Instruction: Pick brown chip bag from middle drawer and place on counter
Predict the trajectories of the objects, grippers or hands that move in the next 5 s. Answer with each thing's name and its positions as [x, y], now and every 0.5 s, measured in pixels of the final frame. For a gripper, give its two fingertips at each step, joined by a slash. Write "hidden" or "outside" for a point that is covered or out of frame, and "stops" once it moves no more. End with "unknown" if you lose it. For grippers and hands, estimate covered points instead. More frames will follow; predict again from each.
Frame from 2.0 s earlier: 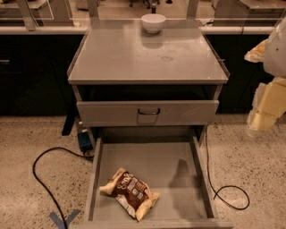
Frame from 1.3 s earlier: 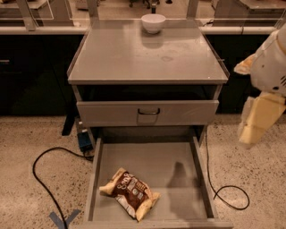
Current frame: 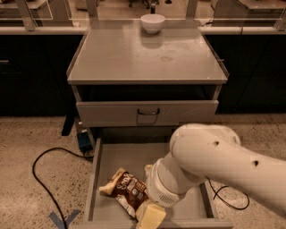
robot gripper: [141, 227]/[146, 167] [134, 227]/[140, 178] [129, 227]/[138, 179] [124, 226]/[138, 172] [119, 217]/[139, 165] [118, 213]/[141, 167] [117, 216]/[143, 174] [117, 214]/[142, 174] [115, 211]/[142, 174] [114, 211]/[141, 176] [116, 209]/[138, 179]

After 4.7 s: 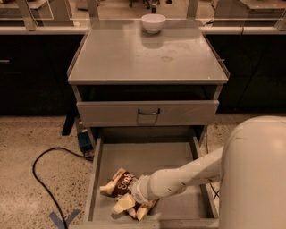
brown chip bag: [130, 194] [129, 195] [127, 196] [125, 197] [124, 199] [118, 187] [105, 171] [93, 148] [98, 129] [102, 109] [101, 76]
robot gripper: [114, 212]/[141, 176] [117, 207]/[137, 181] [121, 203]/[133, 186] [123, 198]/[128, 191] [124, 197]/[127, 192] [117, 183]/[121, 178] [105, 166]/[109, 160] [95, 143]/[100, 136] [100, 124]/[105, 117] [104, 104]/[110, 97] [104, 71]/[109, 64]

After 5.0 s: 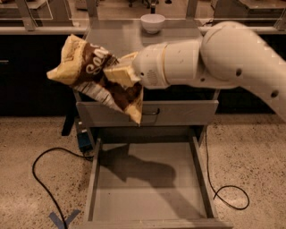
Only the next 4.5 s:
brown chip bag: [101, 76] [113, 53] [125, 30] [135, 18] [142, 28] [147, 41] [148, 50] [148, 54] [147, 54] [146, 55]
robot gripper: [104, 71]/[109, 64] [114, 45]/[119, 40] [125, 19]/[129, 16] [134, 6]/[138, 3] [141, 17]/[145, 13] [146, 31]/[150, 26] [147, 42]/[151, 36] [146, 47]/[151, 41] [144, 49]/[151, 40] [142, 50]/[151, 40]

